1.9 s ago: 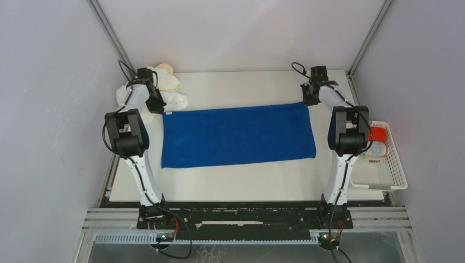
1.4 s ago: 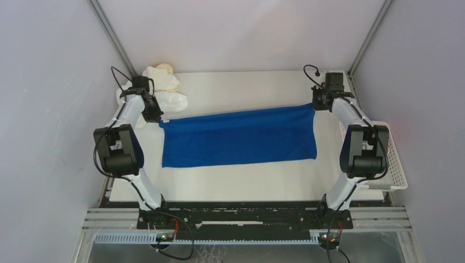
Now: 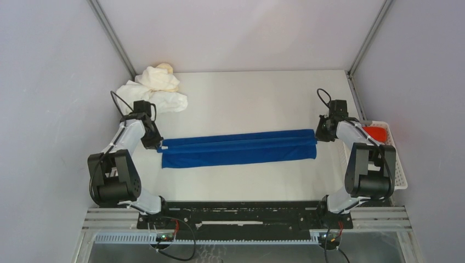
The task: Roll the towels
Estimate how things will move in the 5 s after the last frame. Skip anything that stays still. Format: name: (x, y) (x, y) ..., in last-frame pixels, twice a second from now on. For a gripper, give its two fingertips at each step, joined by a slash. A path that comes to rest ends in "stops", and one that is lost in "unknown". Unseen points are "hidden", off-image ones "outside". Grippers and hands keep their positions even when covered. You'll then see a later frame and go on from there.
robot's left gripper: (156, 148)/(156, 148) (156, 148)/(156, 148) (156, 151)/(156, 151) (158, 155)/(158, 155) (156, 153)/(156, 153) (155, 152)/(155, 152) (158, 158)/(158, 158) (153, 155)/(157, 153) (153, 151)/(164, 144) (167, 140)/(175, 135) (167, 136)/(175, 132)
robot's right gripper: (317, 138)/(317, 139) (318, 136)/(318, 136) (319, 141)/(319, 141) (318, 146)/(318, 146) (319, 141)/(319, 141) (319, 147)/(320, 147) (318, 149)/(319, 149) (320, 147)/(323, 149) (307, 144)/(315, 148) (299, 128)/(306, 131) (303, 122)/(310, 126)

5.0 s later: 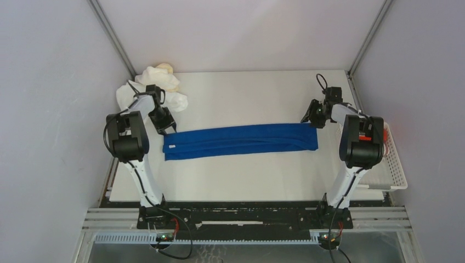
robot's left gripper: (168, 136)/(175, 132) (158, 124)/(169, 118) (149, 145)/(165, 138) (144, 143)/(161, 137) (145, 144)/(161, 137) (145, 143)/(161, 137) (145, 143)/(161, 137) (147, 143)/(163, 137) (164, 141)/(179, 135) (179, 135)/(193, 129) (177, 145)/(192, 140)
robot's right gripper: (303, 121)/(310, 125) (286, 113)/(294, 114) (245, 134)/(252, 131) (237, 134)/(241, 131) (235, 140)/(236, 138) (237, 139)/(237, 138) (239, 146)/(239, 145) (240, 157)/(241, 154) (234, 148)/(238, 143) (247, 146)/(252, 141) (248, 145)/(253, 141)

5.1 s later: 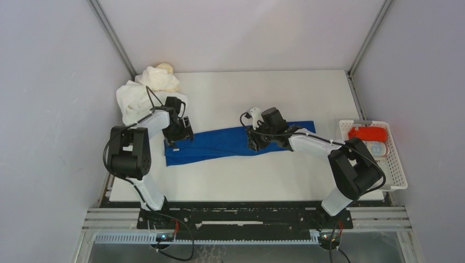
robot's left gripper: (177, 147)/(191, 142) (173, 156)/(188, 150) (163, 148)/(178, 141) (168, 148)/(183, 142) (168, 161)/(183, 155) (167, 162)/(181, 154) (170, 144)/(184, 138) (169, 146)/(183, 141) (168, 146)/(183, 141) (166, 145)/(181, 141) (162, 138)/(180, 133)
robot's right gripper: (248, 146)/(253, 141) (248, 145)/(253, 141) (248, 146)/(254, 141) (249, 145)/(254, 141) (249, 146)/(254, 142) (256, 140)/(262, 137) (297, 138)/(304, 140) (312, 142)/(318, 146) (316, 145)/(317, 145) (319, 145)/(319, 145) (308, 133)/(315, 137)

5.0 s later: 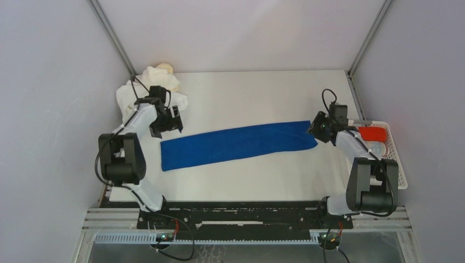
robot's left gripper: (162, 137)/(180, 132) (166, 151)/(183, 145) (160, 156)/(176, 149) (154, 151)/(171, 144) (174, 142)/(190, 136) (170, 152)/(186, 146) (169, 152)/(185, 146) (168, 151)/(184, 145) (166, 151)/(183, 146) (159, 139)/(178, 133) (151, 138)/(170, 132)
robot's right gripper: (307, 131)/(314, 135) (298, 121)/(304, 124) (301, 116)/(307, 120) (299, 113)/(306, 116) (295, 121)/(301, 124) (300, 124)/(306, 128) (298, 120)/(305, 124) (293, 136)/(300, 139) (298, 136)/(306, 139) (300, 125)/(309, 126) (297, 127)/(306, 128)

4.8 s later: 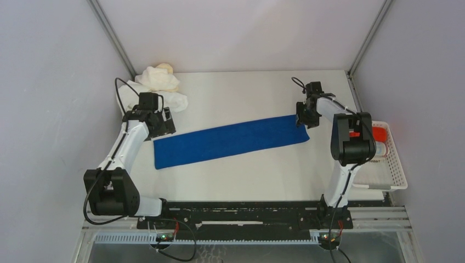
blue towel: (230, 140) (230, 140) (245, 136) (266, 131) (265, 131) (262, 132) (259, 132) (255, 134) (251, 137) (248, 138) (247, 138)
robot's left gripper: (151, 138)/(170, 132) (150, 137)/(169, 132) (153, 139)/(172, 133) (164, 145)/(181, 137) (183, 143)/(195, 134) (204, 138)/(206, 136) (209, 143)/(209, 142) (210, 143)/(210, 142) (211, 143)/(211, 143) (207, 145)/(208, 144) (204, 143)/(205, 142)
robot's right gripper: (298, 127)/(307, 127) (299, 127)/(300, 127) (309, 121)/(309, 121) (335, 101)/(335, 101) (286, 113)/(286, 113) (266, 117)/(267, 117) (255, 119)/(255, 119) (235, 124)/(236, 124) (224, 131)/(225, 131) stops

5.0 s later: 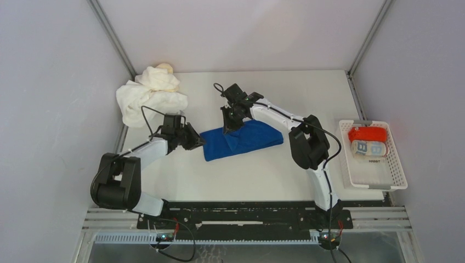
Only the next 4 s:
robot's right gripper: (225, 133)/(225, 133) (223, 132)/(223, 132) (217, 132)/(218, 132) (220, 130)/(221, 130) (222, 128)/(223, 128) (222, 128)/(222, 128) (220, 129)/(220, 129) (216, 128)/(216, 128) (213, 131)/(214, 131)

